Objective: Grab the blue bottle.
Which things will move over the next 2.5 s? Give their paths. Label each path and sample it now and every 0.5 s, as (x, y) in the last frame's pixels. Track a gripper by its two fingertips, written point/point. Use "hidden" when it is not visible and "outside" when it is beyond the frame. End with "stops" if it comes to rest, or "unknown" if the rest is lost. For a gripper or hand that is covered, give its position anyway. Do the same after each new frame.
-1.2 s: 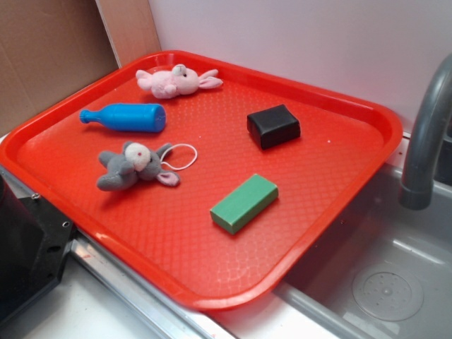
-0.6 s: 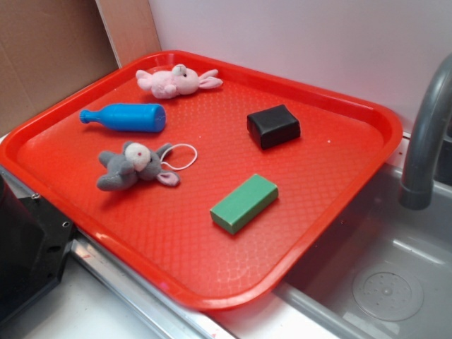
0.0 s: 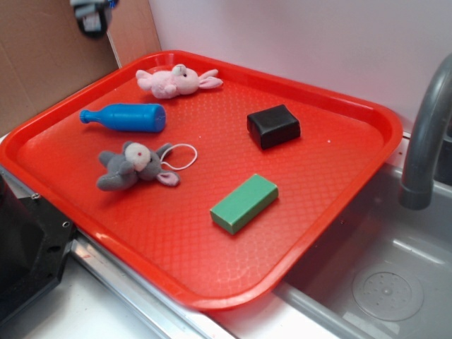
robot's right gripper: (118, 12)/(112, 35) (130, 78)/(118, 104) (133, 108)/(124, 133) (129, 117)/(126, 136) (105, 49)/(128, 62) outside

